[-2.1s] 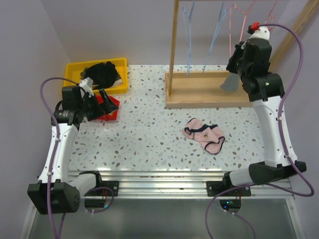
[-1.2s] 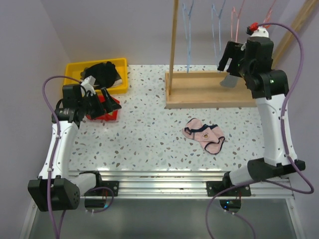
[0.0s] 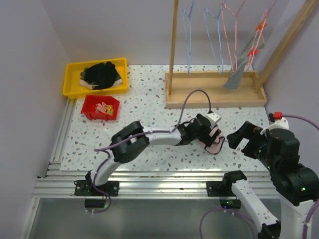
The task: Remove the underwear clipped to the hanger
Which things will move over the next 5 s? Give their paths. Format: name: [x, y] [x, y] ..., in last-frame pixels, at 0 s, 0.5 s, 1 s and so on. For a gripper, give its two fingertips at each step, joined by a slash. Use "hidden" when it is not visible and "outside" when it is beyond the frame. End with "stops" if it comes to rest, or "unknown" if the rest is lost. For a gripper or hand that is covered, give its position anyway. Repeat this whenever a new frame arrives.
pink underwear with dark trim: [204, 135] [200, 138] [177, 123] [147, 98] [117, 73] stops
robot's left gripper: [201, 128]/[214, 139] [208, 133]/[208, 133] [146, 102]/[147, 102] [106, 58]/[106, 58] [92, 65]/[106, 59] [93, 60]/[109, 55] [107, 105]/[122, 107] [105, 118]/[120, 121] [105, 120]/[119, 123] [105, 122]/[119, 125] [104, 122]/[119, 125]
robot's right gripper: [229, 136]/[248, 143] [229, 136]/[247, 143] [226, 139]/[243, 145] [219, 142]/[236, 148] [217, 141]/[235, 146] [227, 128]/[247, 137] [250, 75]/[272, 88] [252, 51]/[270, 64] [247, 60]/[258, 67] [252, 66]/[258, 69] [253, 65]/[256, 67]

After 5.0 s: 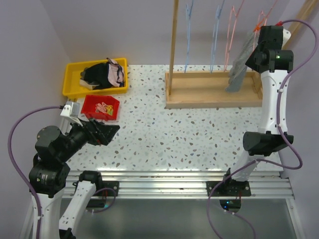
grey striped underwear: [242, 62] [250, 63] [248, 55] [242, 74] [228, 108] [196, 141] [194, 143] stops
pink wire hanger: [261, 36] [270, 34] [269, 28] [265, 51] [246, 90] [201, 128] [197, 133] stops
orange clothespin: [258, 27] hidden [272, 16] [265, 38] [238, 76] [183, 117] [178, 124] hidden hidden hidden hidden
red clothespin: hidden hidden hidden [254, 69] [236, 109] [198, 145] [194, 150] [195, 152] [195, 151] hidden hidden
robot's left gripper: [104, 122]/[119, 125] [103, 122]/[119, 125] [104, 121]/[120, 124] [106, 120]/[121, 123] [116, 125]/[128, 127] [129, 135]/[137, 134] [152, 134]/[160, 130] [185, 130]/[198, 134] [187, 139]/[199, 149] [196, 145]/[203, 153] [195, 144]/[196, 146]
robot's right gripper: [253, 65]/[256, 67] [253, 63]/[254, 63] [252, 57]/[252, 57] [255, 64]/[256, 64] [237, 135]/[237, 135] [207, 162]/[207, 162] [204, 168]/[204, 168] [206, 169]/[206, 169] [206, 168]/[206, 168] [206, 168]/[206, 168] [205, 164]/[205, 164]

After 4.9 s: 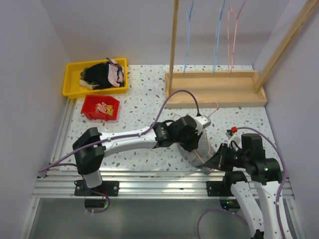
grey striped underwear: [195, 144] [195, 147] [210, 130] [218, 125] [208, 133] stops
pink wire hanger: [198, 133] [206, 129] [231, 115] [226, 110] [203, 126] [200, 132] stops
orange clothespin: hidden [192, 121] [219, 102] [215, 100] [189, 119] [182, 125] [182, 125] [182, 125] [182, 125] [185, 125] [176, 118]
red clothespin: hidden [200, 140] [221, 124] [219, 122] [198, 136] [194, 142] stops
robot's left gripper: [196, 145]/[197, 147] [187, 130]/[200, 138] [169, 112]/[186, 118] [141, 130]/[156, 132] [142, 140]/[157, 141] [157, 143]/[171, 141] [170, 129]/[183, 122] [174, 130]/[186, 122] [181, 128]/[188, 124] [184, 130]/[184, 129] [181, 122]/[181, 122]
robot's right gripper: [205, 165]/[205, 165] [206, 160]/[206, 160] [228, 149]/[229, 149] [224, 147]/[225, 147] [209, 159]/[209, 159] [206, 165]/[206, 165] stops

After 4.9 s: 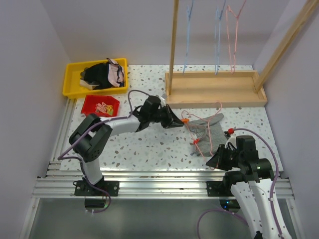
orange clothespin: [184, 121] [122, 103] [107, 106] [104, 107] stops
robot's left gripper: [183, 124]/[183, 124] [126, 108]/[126, 108] [102, 109]/[102, 109] [99, 108]/[109, 98] [155, 131]/[166, 128] [187, 129]/[201, 129] [191, 138]/[204, 141] [194, 142]/[202, 144] [193, 143]/[196, 144] [187, 143]/[201, 144] [187, 144]/[202, 143]

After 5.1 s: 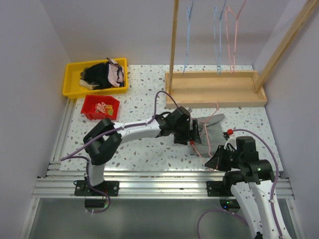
red clothespin: [192, 143] [191, 143] [190, 142] [191, 142] [191, 141] [191, 141] [190, 141] [188, 142] [176, 134] [132, 108] [108, 111]
robot's left gripper: [187, 143]/[201, 142] [190, 144]/[196, 143] [184, 146]/[190, 145] [182, 149]/[194, 142] [184, 141]/[196, 135] [185, 141]/[198, 136] [186, 143]/[192, 141] [189, 142]/[190, 141] [183, 142]/[184, 141] [129, 108]/[130, 108] [105, 108]/[106, 107]

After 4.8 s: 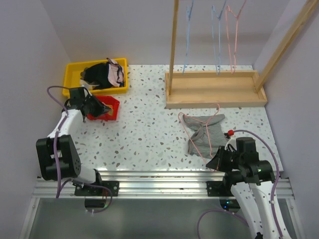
grey striped underwear: [208, 138] [208, 138] [208, 138] [208, 138] [208, 138] [208, 138] [208, 138] [208, 138] [208, 138] [205, 136] [156, 108]
pink wire hanger: [200, 133] [209, 124] [247, 110] [261, 82] [256, 47] [254, 29] [258, 34] [256, 34] [255, 33] [259, 33] [258, 33]
red clothespin: [110, 109] [105, 114] [104, 115] [104, 115] [104, 115] [104, 115] [104, 115] [104, 115] [104, 115] [104, 115] hidden
robot's left gripper: [109, 110]/[110, 109] [100, 113]/[110, 102] [102, 105]/[111, 96] [108, 106]/[116, 99] [109, 107]/[117, 100] [110, 108]/[118, 101] [113, 107]/[120, 100] [163, 125]/[173, 127] [185, 139]/[199, 145] [196, 138]/[198, 139] [157, 97]/[157, 97]
robot's right gripper: [207, 166]/[207, 166] [210, 161]/[210, 161] [245, 149]/[246, 150] [237, 97]/[237, 97] [243, 64]/[244, 64] [238, 55]/[239, 56] [236, 71]/[255, 79] [225, 134]/[243, 143] [226, 145]/[244, 155] [227, 145]/[245, 154] [224, 147]/[241, 155]

